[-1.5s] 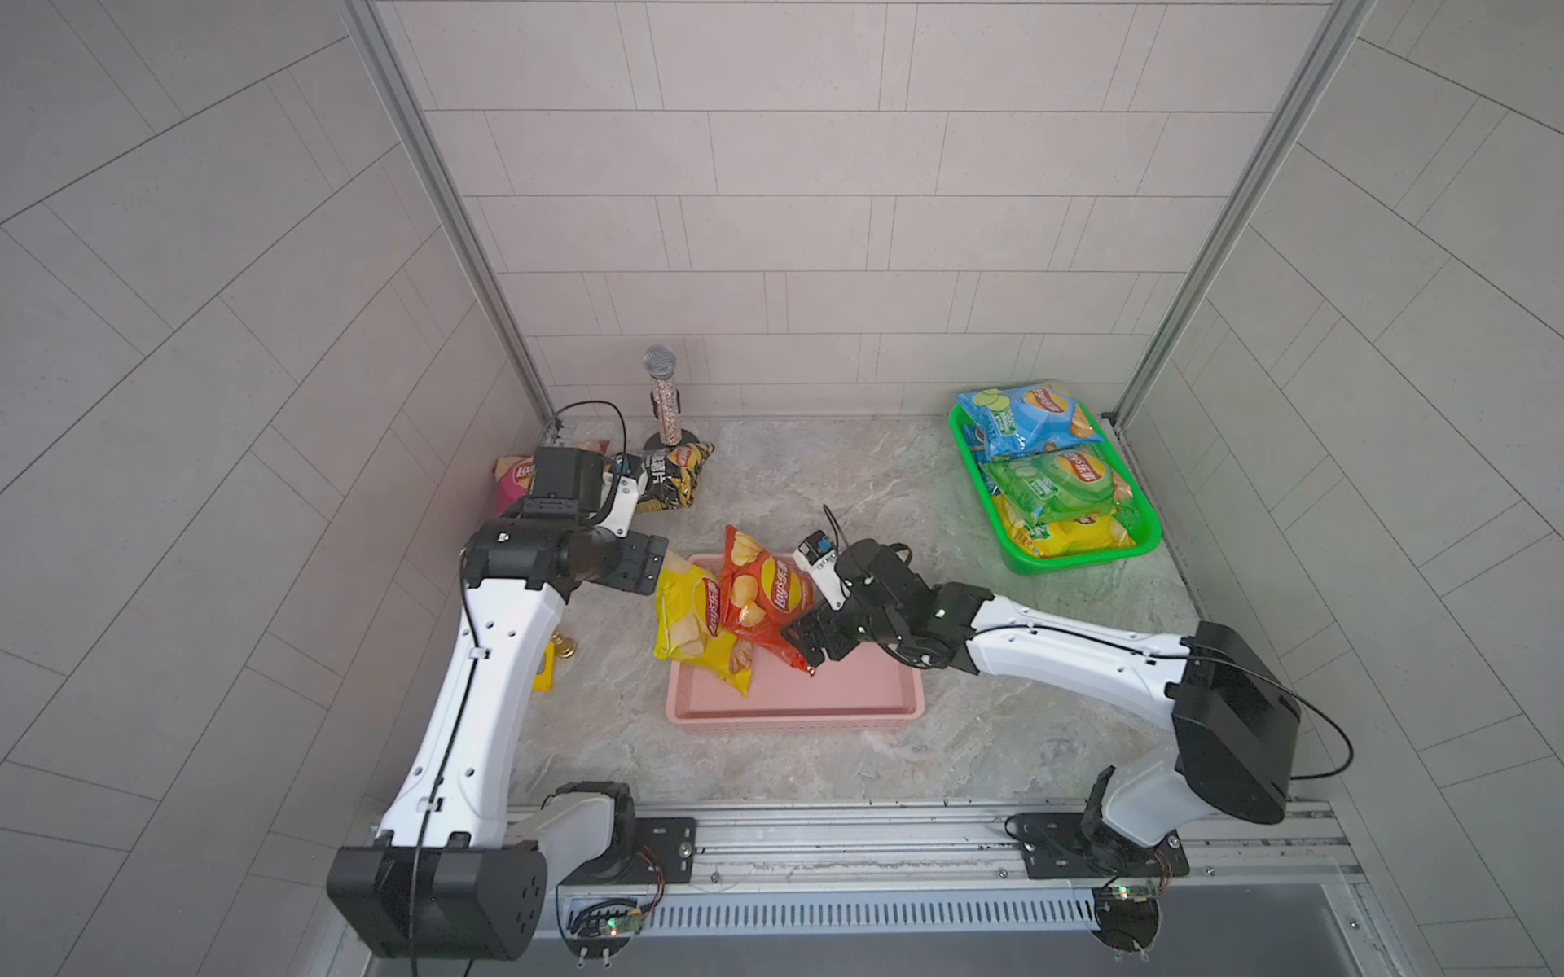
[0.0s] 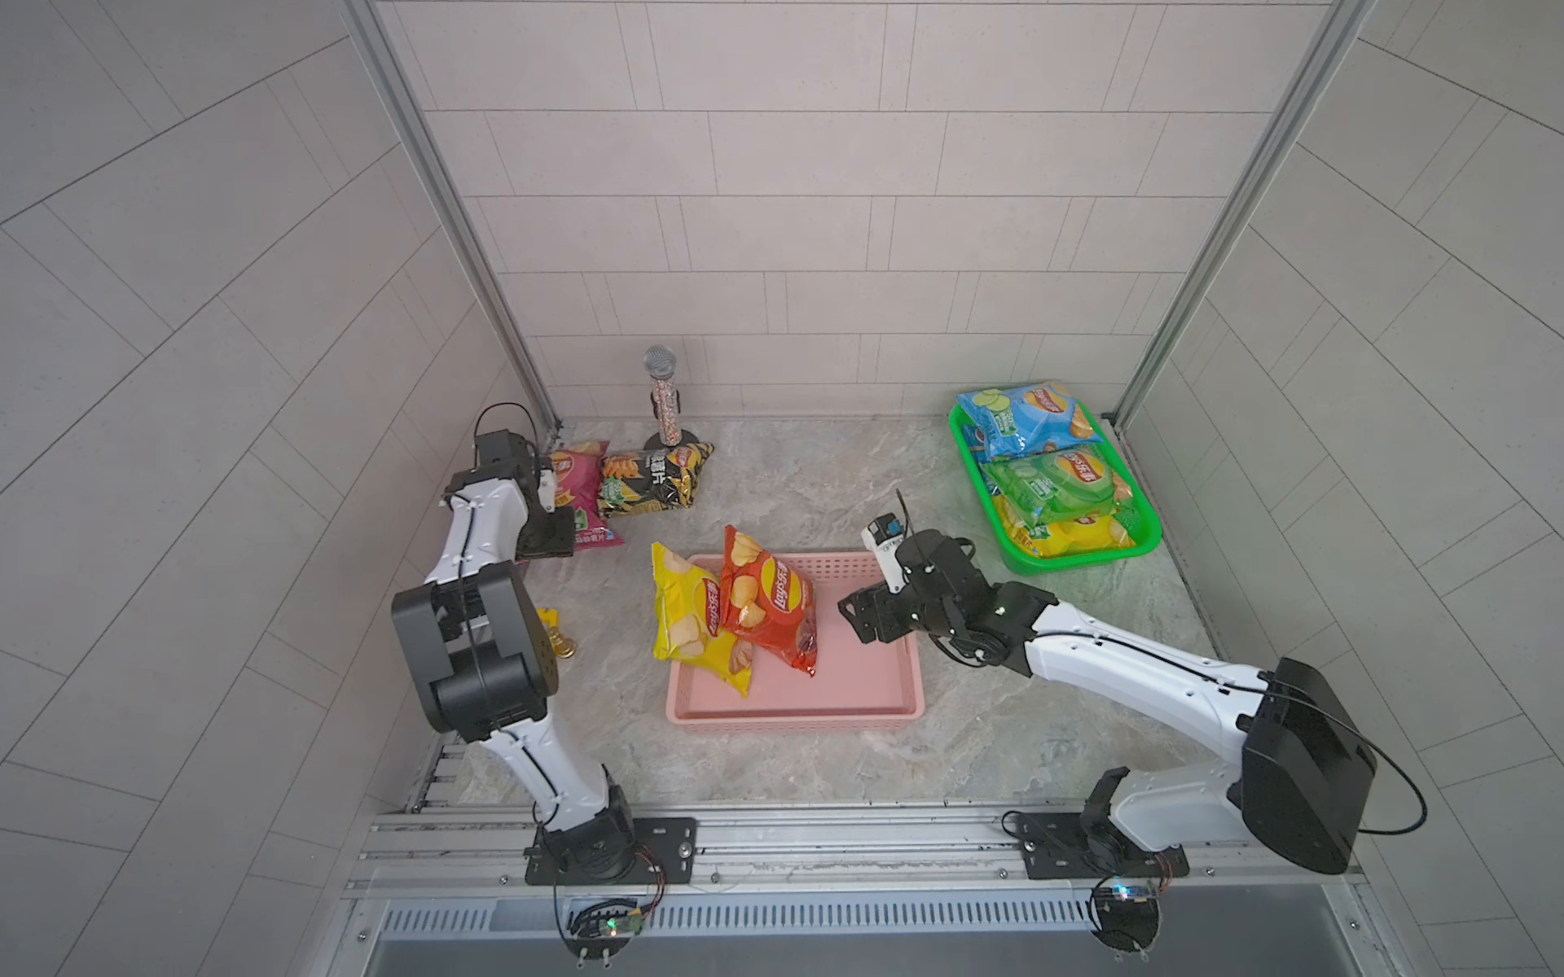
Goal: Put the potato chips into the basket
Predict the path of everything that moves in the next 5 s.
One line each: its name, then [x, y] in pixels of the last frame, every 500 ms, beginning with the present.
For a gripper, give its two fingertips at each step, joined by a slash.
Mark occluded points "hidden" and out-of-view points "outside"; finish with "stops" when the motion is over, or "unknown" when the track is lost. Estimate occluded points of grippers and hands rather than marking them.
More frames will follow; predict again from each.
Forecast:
pink chip bag: [555, 496] [556, 496] [558, 496] [560, 496] [560, 496] [560, 496] [554, 505] [564, 502] [588, 487] [611, 472] [639, 484]
black chip bag: [653, 476] [653, 476] [653, 476] [653, 476] [653, 476] [654, 476] [661, 482] [669, 488] [675, 493] [682, 497] hidden
left gripper: [574, 513]/[572, 552] [564, 522]/[558, 561] [553, 530]/[544, 569] [544, 537]/[532, 576] [540, 536]/[527, 571] [536, 535]/[527, 559] [526, 523]/[521, 536] [523, 502]/[519, 512] [527, 479]/[525, 490] [531, 456]/[530, 468] [547, 462]/[547, 473]
right gripper: [838, 603]/[863, 642] [838, 603]/[863, 642] [838, 603]/[863, 642] [838, 603]/[863, 642] [838, 603]/[863, 642] [838, 603]/[863, 642] [838, 603]/[863, 642] [837, 595]/[852, 630] [836, 581]/[835, 610] [834, 567]/[818, 589] [825, 550]/[807, 568]

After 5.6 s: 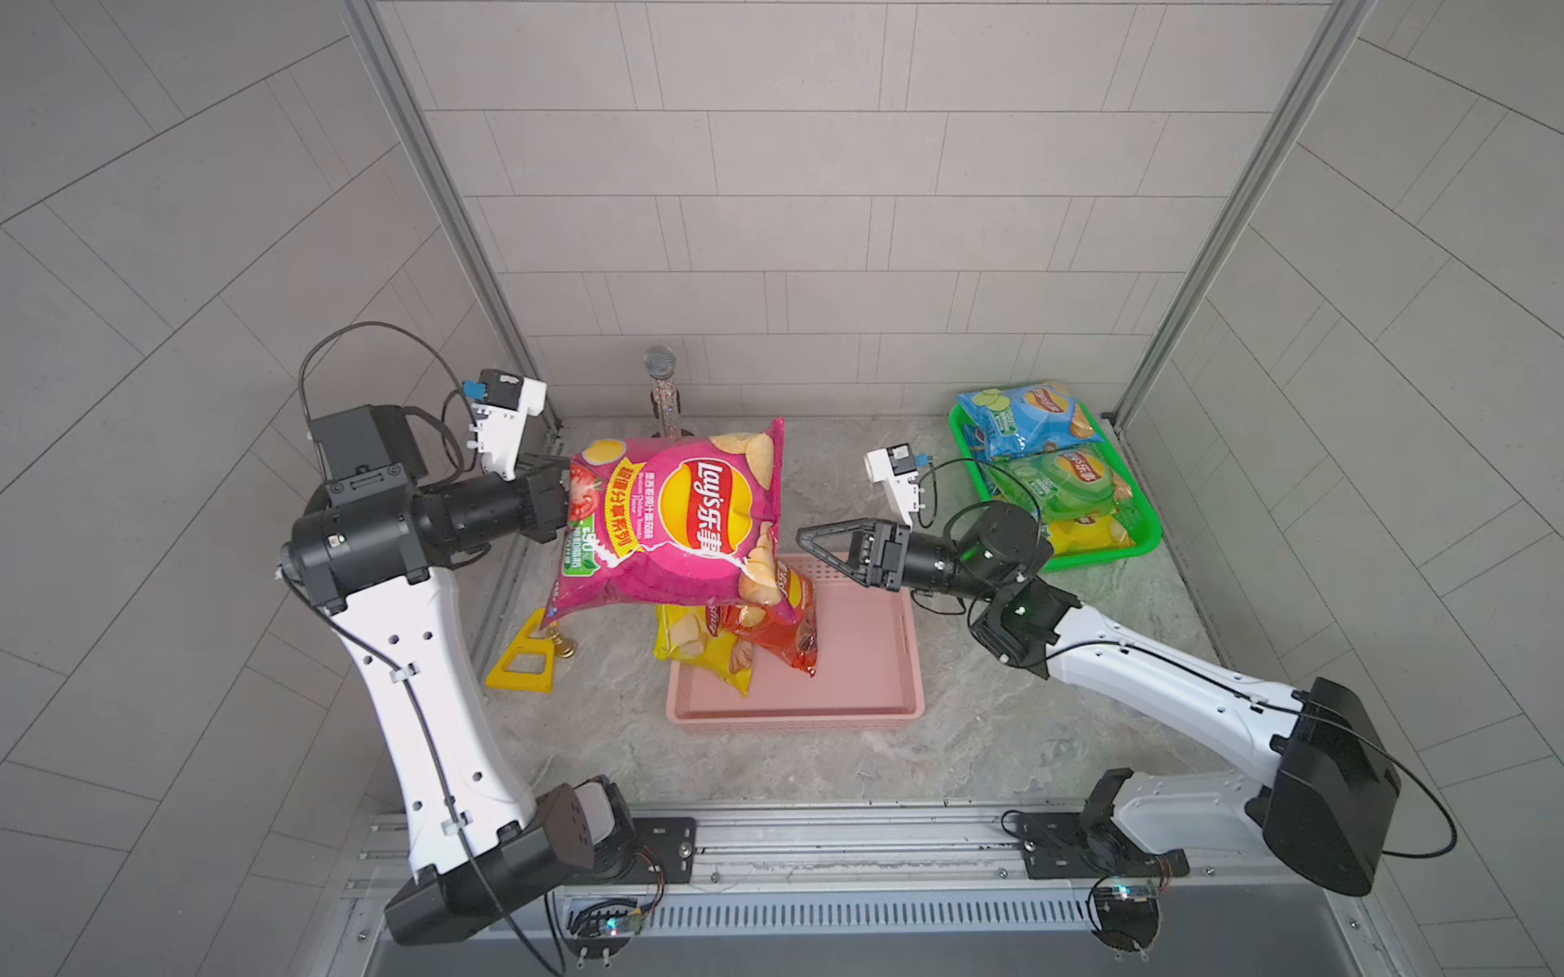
pink chip bag: [675, 520] [675, 527] [678, 533] [702, 536] [776, 541] [916, 577] [962, 593] [977, 598] stops
left gripper: [577, 491]/[577, 501] [582, 496]/[582, 506] [589, 503]/[589, 512] [608, 511]/[607, 523] [636, 510]/[631, 530] [642, 505]/[637, 524] [652, 524]/[645, 541] [661, 536]/[653, 554] stops
right gripper: [809, 528]/[797, 540] [789, 517]/[782, 528] [776, 508]/[774, 517] [799, 502]/[796, 509] [839, 480]/[836, 488] [897, 468]/[896, 484] [937, 526]/[939, 559] [976, 518]/[987, 553] [996, 500]/[1017, 533] [987, 517]/[1017, 553] [985, 524]/[1015, 557]

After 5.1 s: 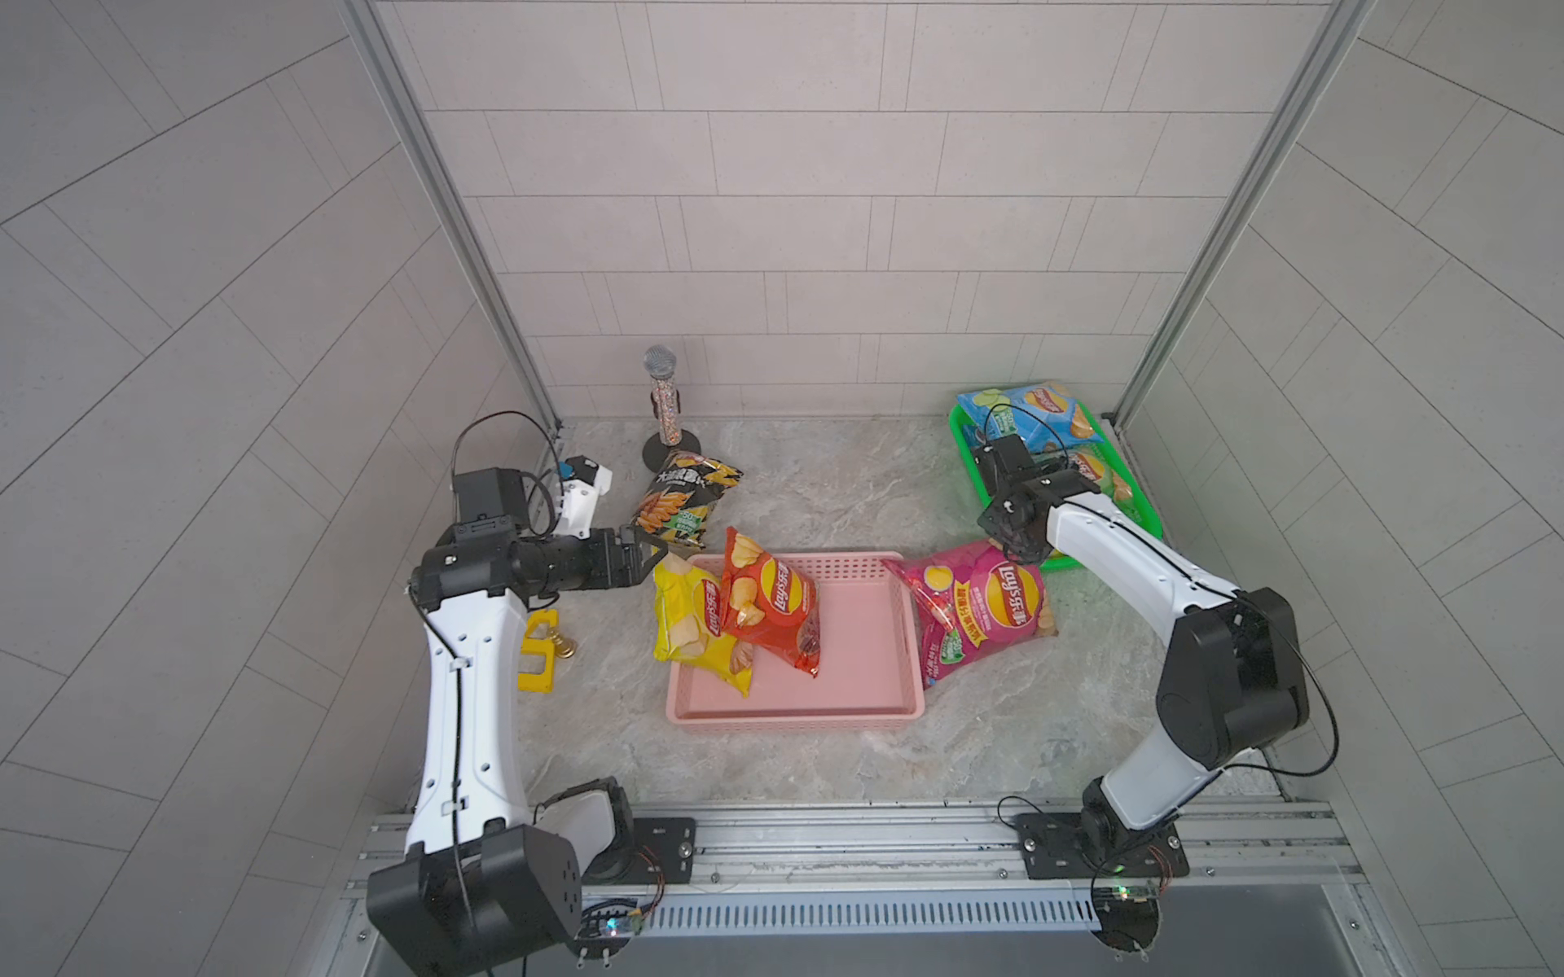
pink chip bag: [977, 601] [980, 601] [985, 569] [845, 601] [831, 584] [845, 616] [839, 601] [828, 595] stops
left gripper: [667, 545]/[657, 562] [667, 545]/[657, 562] [667, 545]/[657, 562] [667, 547]/[660, 562] [667, 547]/[660, 564] [667, 547]/[660, 564] [669, 547]/[662, 564] [670, 547]/[662, 564] [684, 538]/[676, 556] [754, 508]/[746, 530] [804, 539]/[795, 558]
right gripper: [985, 525]/[1014, 557] [1000, 535]/[1017, 554] [997, 486]/[1000, 498] [843, 503]/[841, 510] [816, 520]/[814, 528] [802, 545]/[802, 554] [806, 537]/[806, 546] [827, 509]/[819, 533] [881, 478]/[864, 503] [892, 518]/[896, 536] [915, 573]/[923, 595]

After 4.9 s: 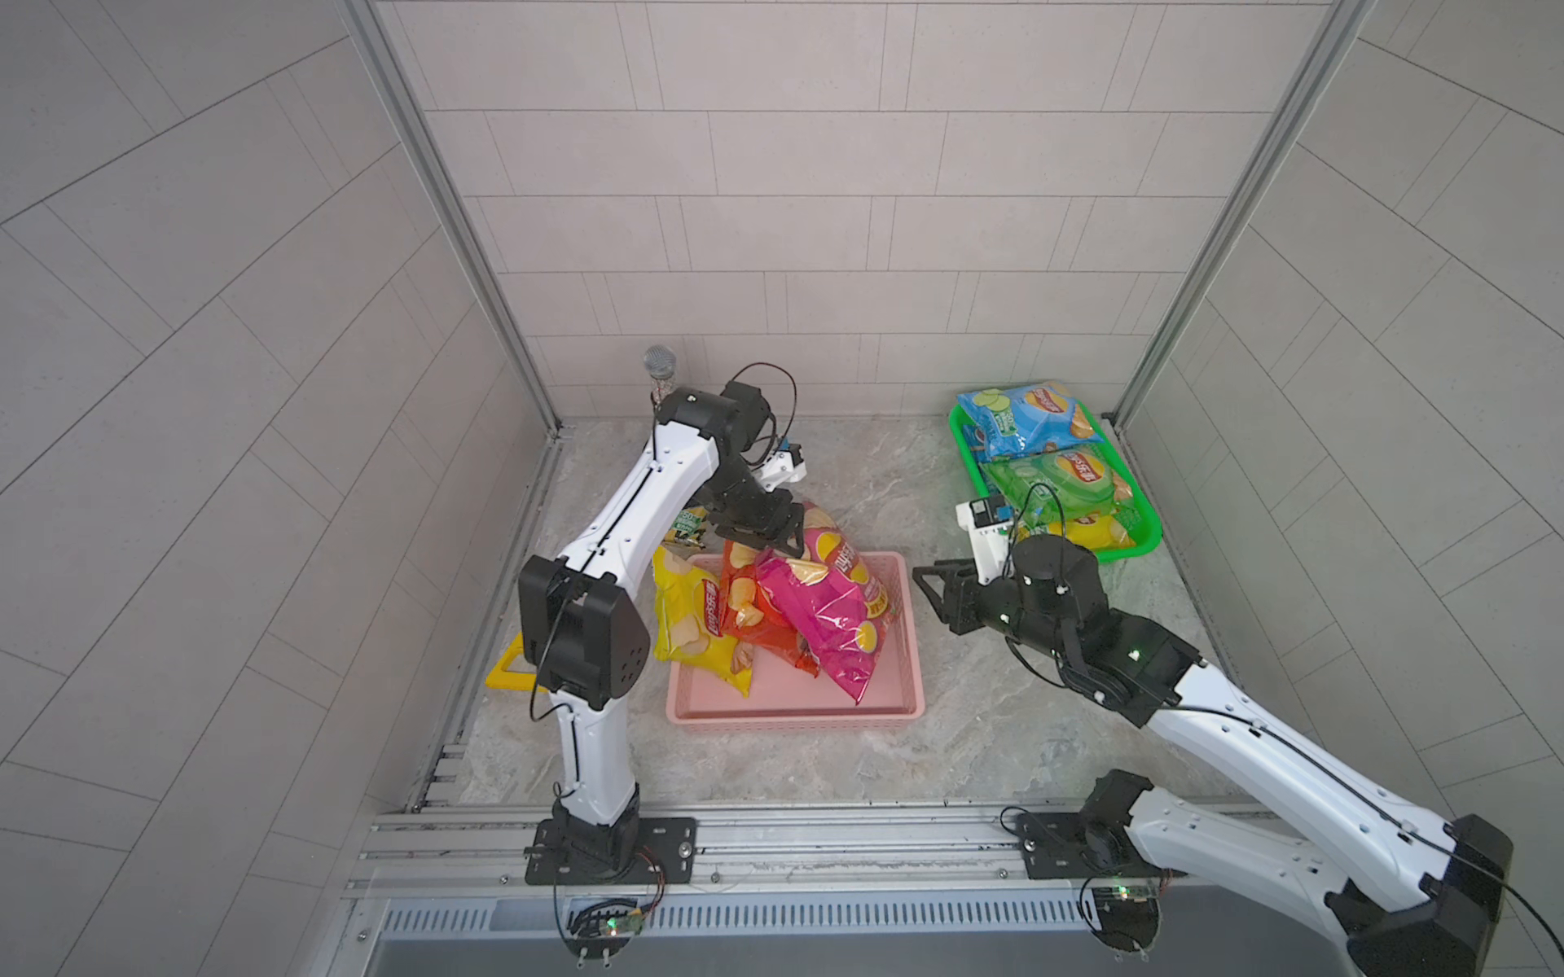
left gripper: [806, 535]/[797, 557] [797, 554]/[789, 564] [804, 547]/[797, 557] [814, 581]/[806, 591] [819, 584]/[809, 596] [824, 589]/[814, 601] [831, 584]/[804, 608] [784, 549]/[760, 590] [658, 499]/[652, 534] [637, 490]/[632, 519] [646, 485]/[641, 510]

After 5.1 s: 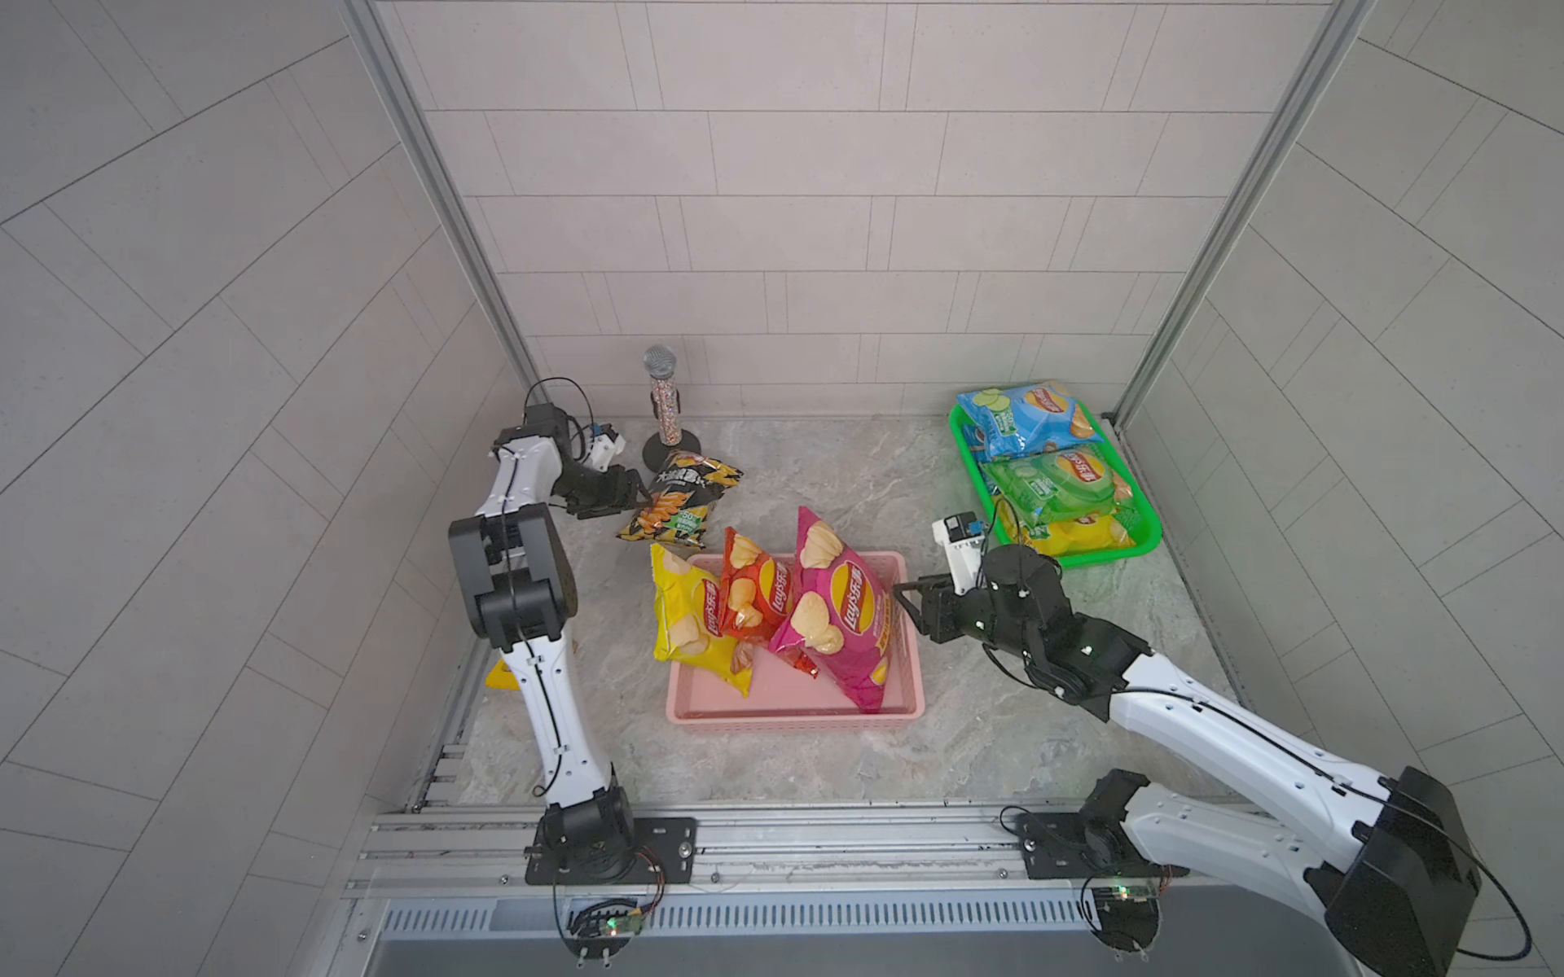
black chip bag: [684, 498] [684, 498] [678, 498] [663, 498] [648, 498] [633, 480] [629, 438] [699, 457] [760, 531] [771, 545] [781, 543]
left gripper: [648, 484]/[643, 508] [648, 495]/[645, 508] [645, 500]/[643, 507] [638, 498]/[636, 505] [632, 496]/[629, 504] [613, 482]/[611, 492] [603, 454]/[600, 465] [650, 467]/[648, 474] [701, 530]/[698, 539] [709, 548]/[707, 555] [705, 547]/[709, 560]
right gripper: [892, 584]/[902, 606] [892, 584]/[902, 606] [892, 584]/[902, 606] [893, 584]/[903, 606] [894, 584]/[904, 606] [895, 576]/[899, 596] [892, 543]/[875, 558] [872, 492]/[857, 506] [855, 469]/[847, 480] [825, 482]/[824, 493] [824, 487]/[824, 495]

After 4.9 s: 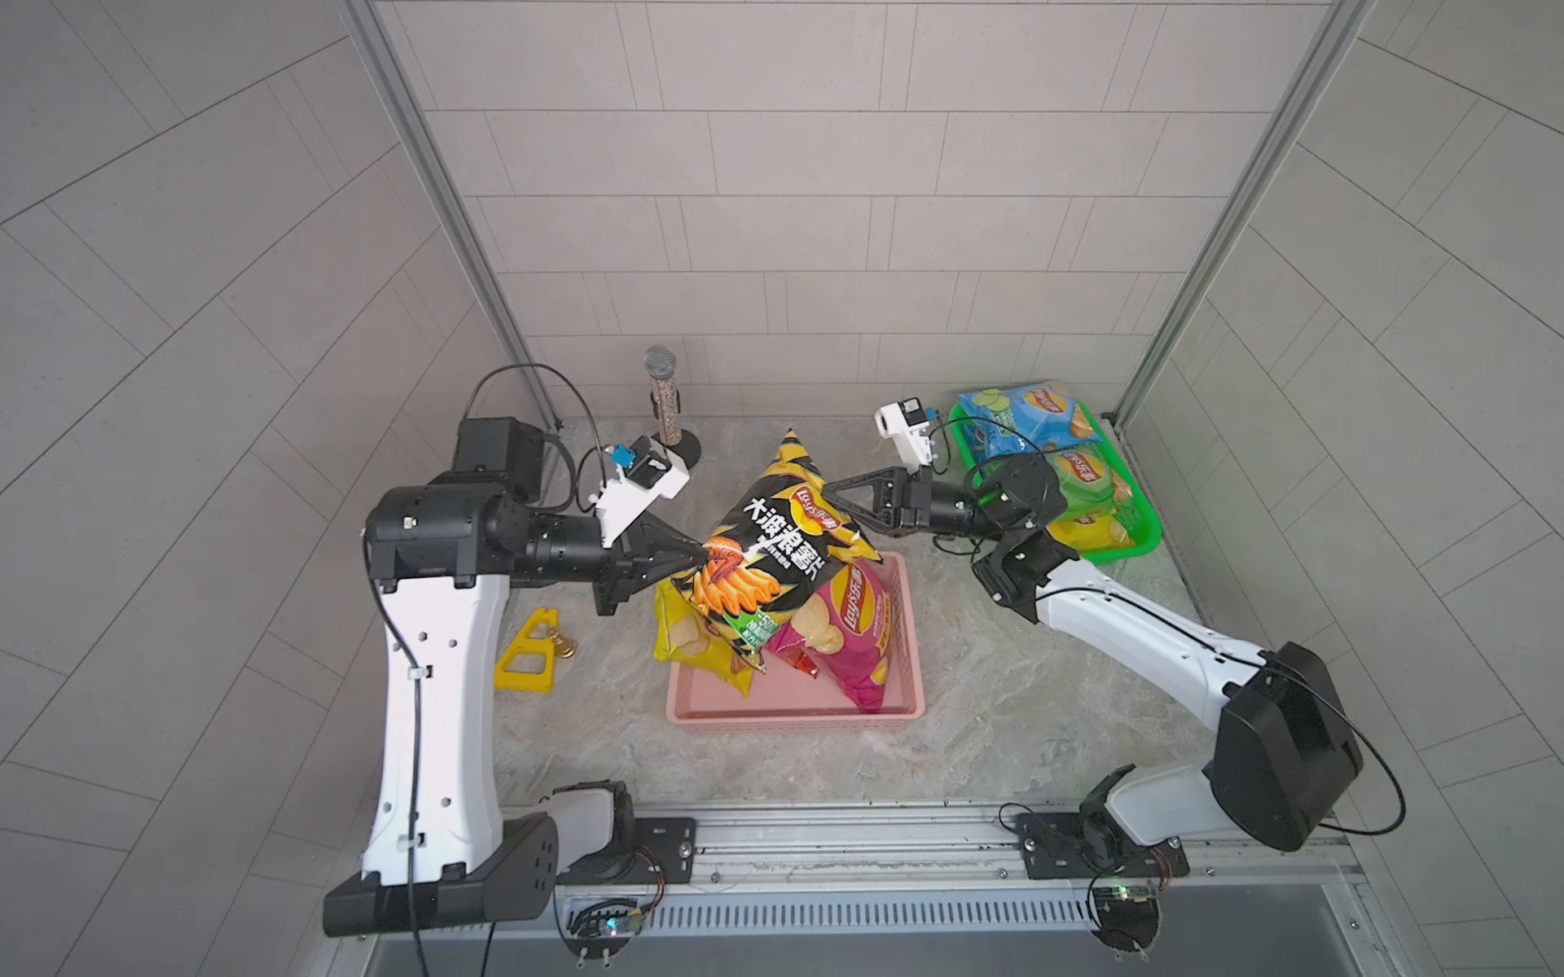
black chip bag: [775, 547] [807, 525] [803, 575] [790, 643] [777, 677] [770, 663] [765, 656] [767, 660] [760, 659] [755, 657] [745, 667]
left gripper: [711, 552]/[709, 559] [681, 528]/[711, 563] [654, 532]/[686, 569] [629, 545]/[654, 575] [618, 562]/[640, 589] [617, 559]/[640, 583] [617, 559]/[643, 579] [621, 563]/[650, 581] [621, 579]/[640, 591] [623, 623]/[640, 635] [609, 576]/[628, 594]
right gripper: [824, 486]/[824, 493] [828, 490]/[826, 499] [813, 535]/[813, 545] [794, 590]/[797, 600] [777, 623]/[782, 633] [762, 617]/[764, 627] [753, 616]/[753, 626] [755, 624]/[753, 634] [748, 637]/[745, 645] [743, 635]/[740, 642] [736, 647]/[728, 655]

